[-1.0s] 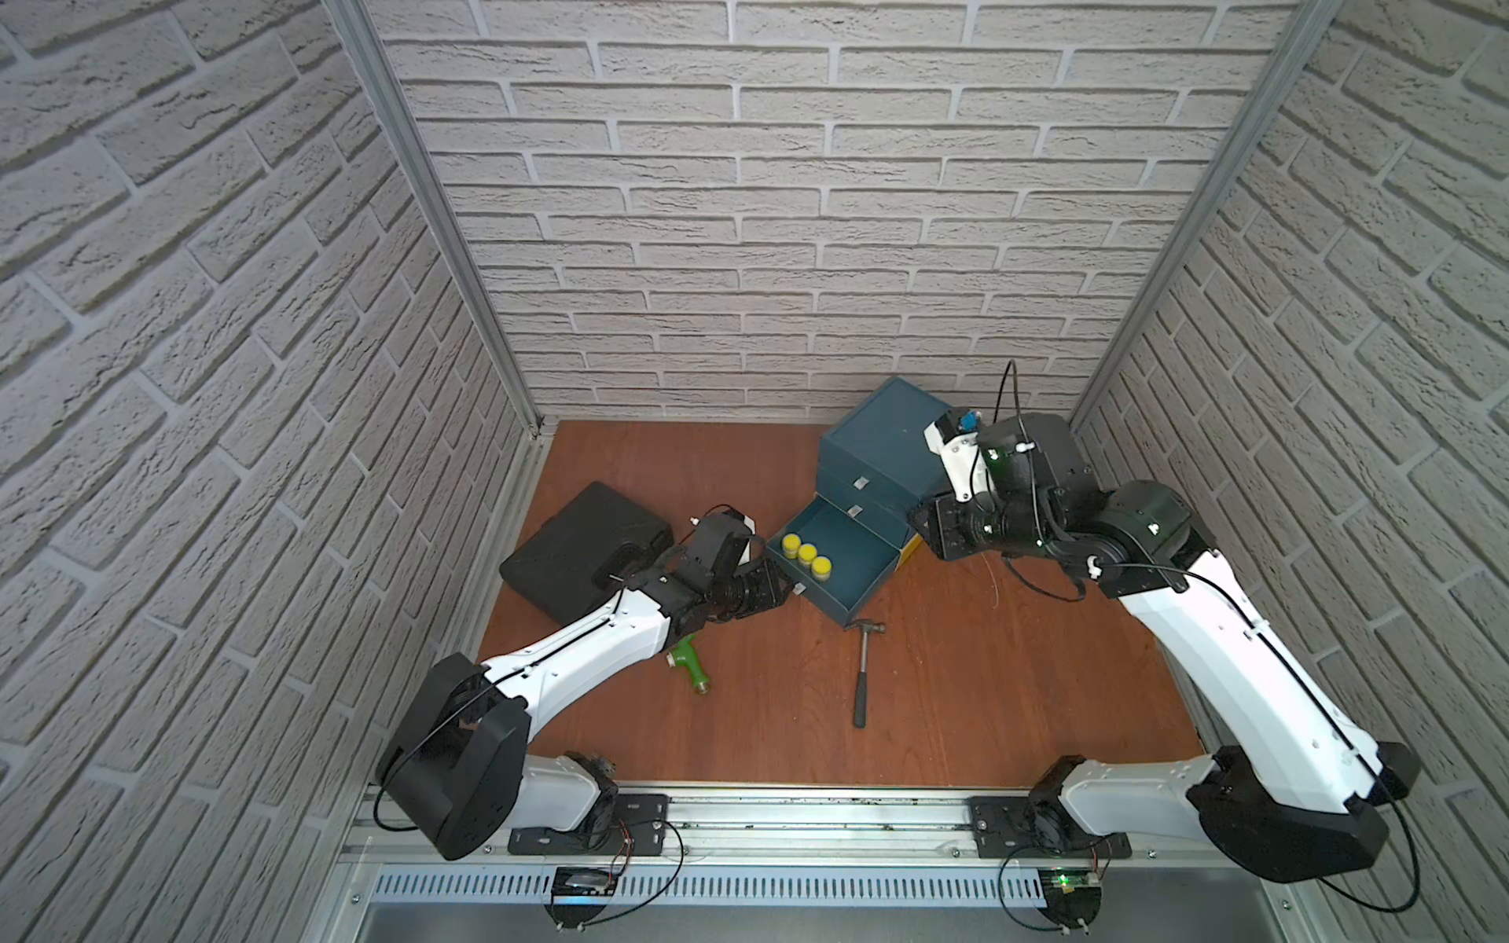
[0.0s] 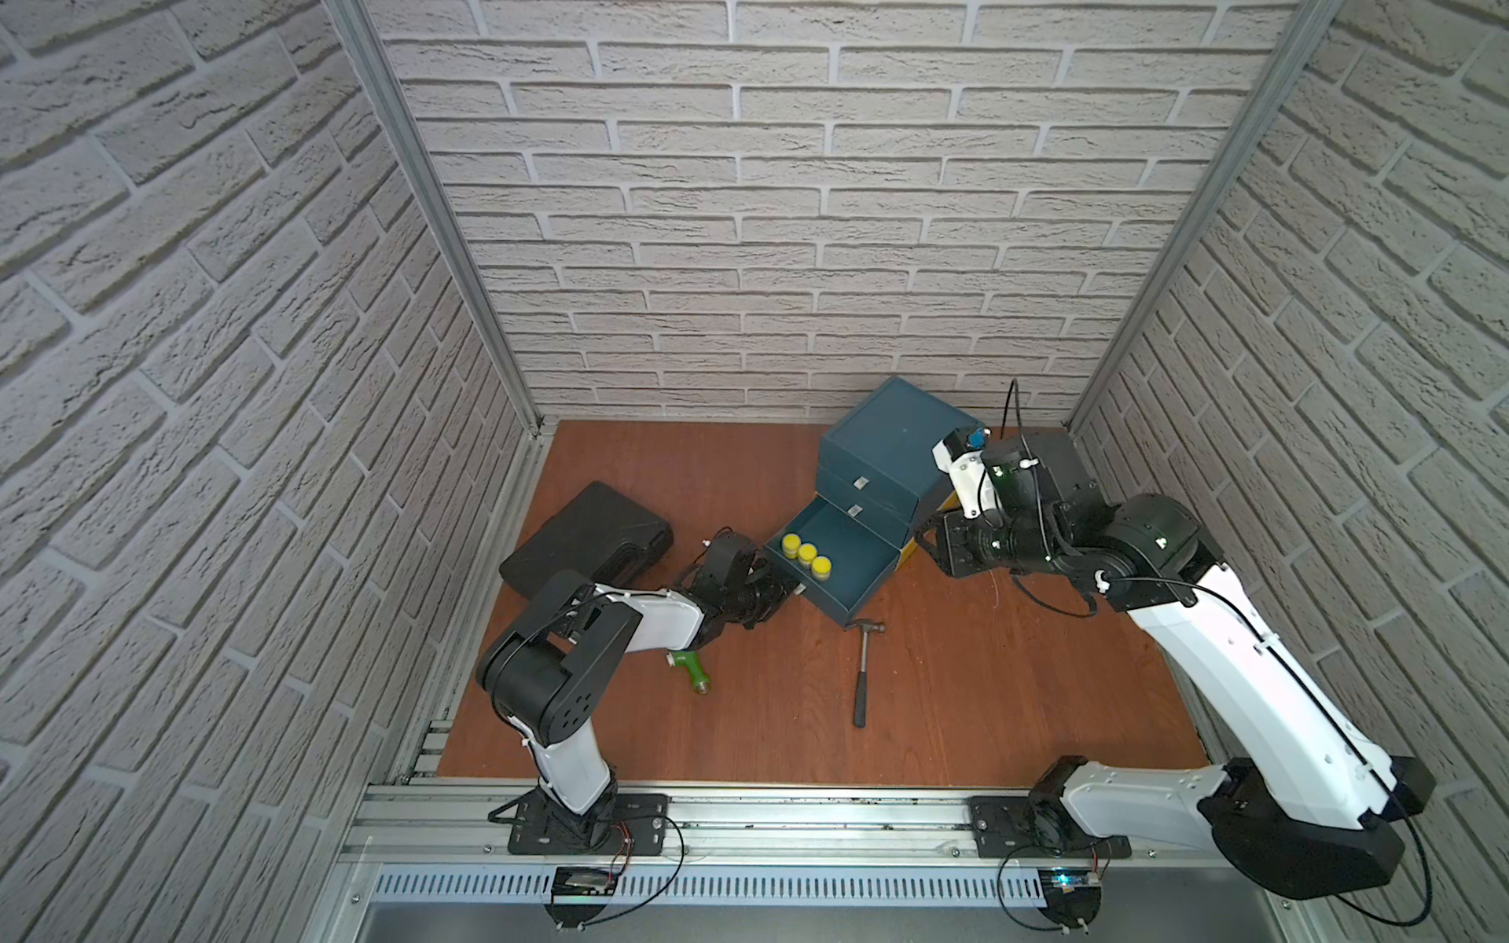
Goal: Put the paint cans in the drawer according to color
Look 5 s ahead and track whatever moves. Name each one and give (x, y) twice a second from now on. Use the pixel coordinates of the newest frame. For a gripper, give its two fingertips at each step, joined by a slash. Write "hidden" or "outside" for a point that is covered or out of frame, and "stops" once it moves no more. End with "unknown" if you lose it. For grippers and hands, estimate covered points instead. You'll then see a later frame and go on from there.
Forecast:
teal drawer: (837, 559) (843, 551) (850, 544) (858, 536) (870, 525) (880, 516) stops
small yellow paint can: (820, 568) (828, 559) (835, 550) (839, 545) hidden hidden hidden hidden hidden hidden hidden
robot's left gripper: (789, 594)/(798, 582) (796, 584)/(798, 581) (802, 572)/(803, 571) (824, 547)/(825, 546) (838, 534)/(838, 533) (840, 530)/(841, 529) (841, 529)/(843, 527) (805, 540)/(835, 507) (717, 515)/(763, 488) (550, 569)/(613, 550) (538, 576)/(598, 568)
robot's right gripper: (916, 536)/(935, 531) (912, 537)/(931, 532) (911, 537)/(931, 533) (911, 537)/(931, 533) (911, 536)/(930, 531) (906, 534)/(925, 529) (903, 533)/(925, 528) (888, 528)/(950, 517) (951, 518)/(1022, 514) (1015, 549)/(1085, 562) (991, 557)/(1052, 566)

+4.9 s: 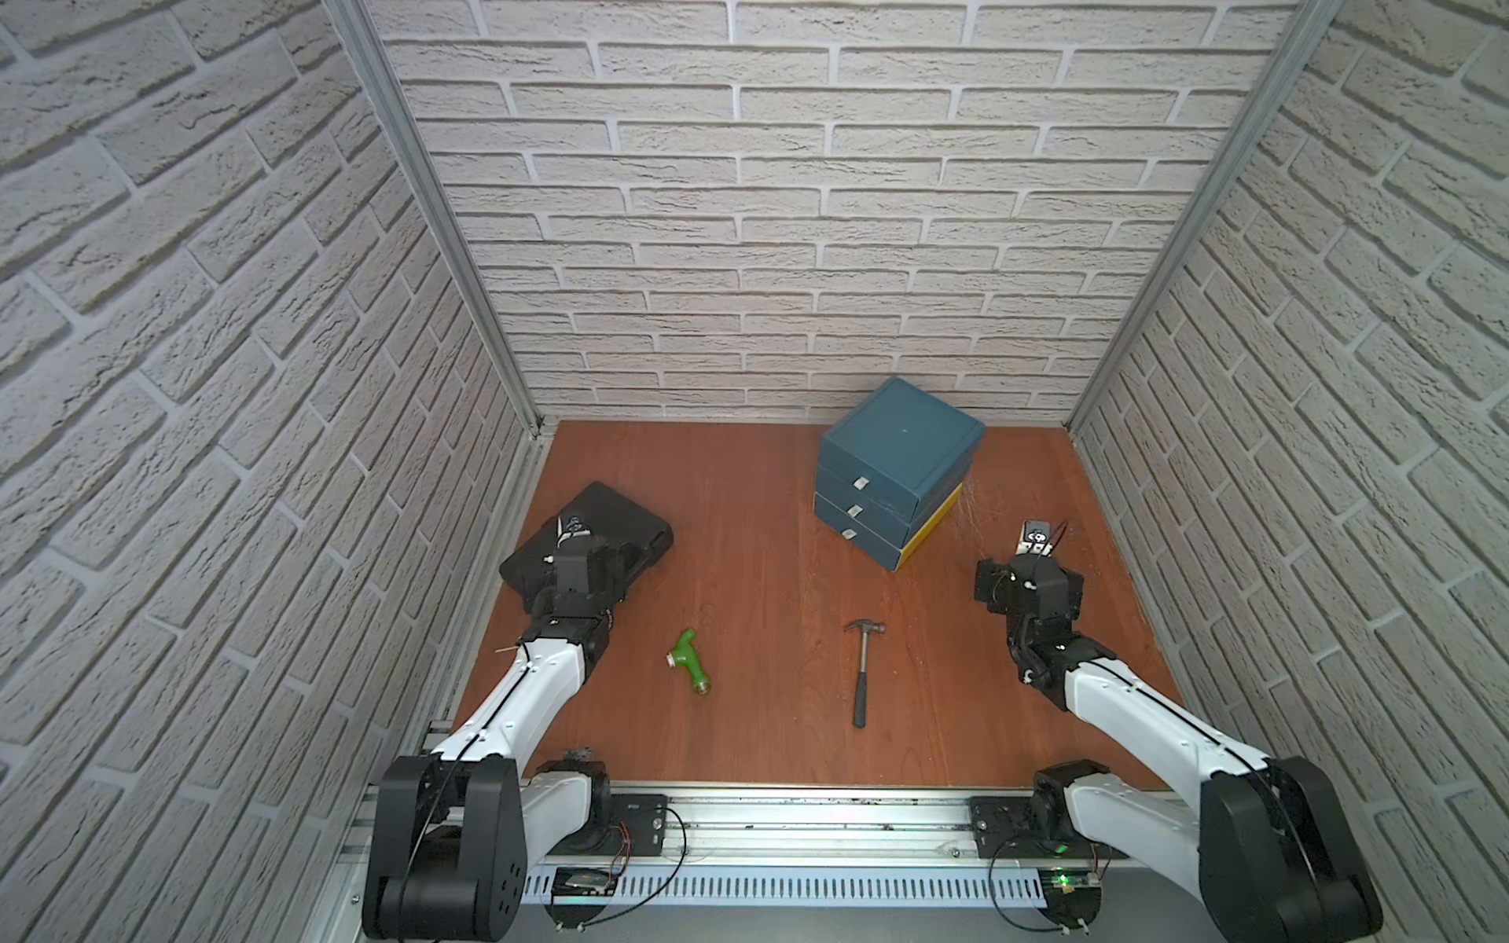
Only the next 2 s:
robot's left gripper: (536, 574)/(597, 564) (561, 562)/(618, 560) (572, 548)/(627, 548) stops
robot's right gripper: (992, 561)/(1054, 570) (984, 544)/(1042, 553) (966, 545)/(1021, 548) stops

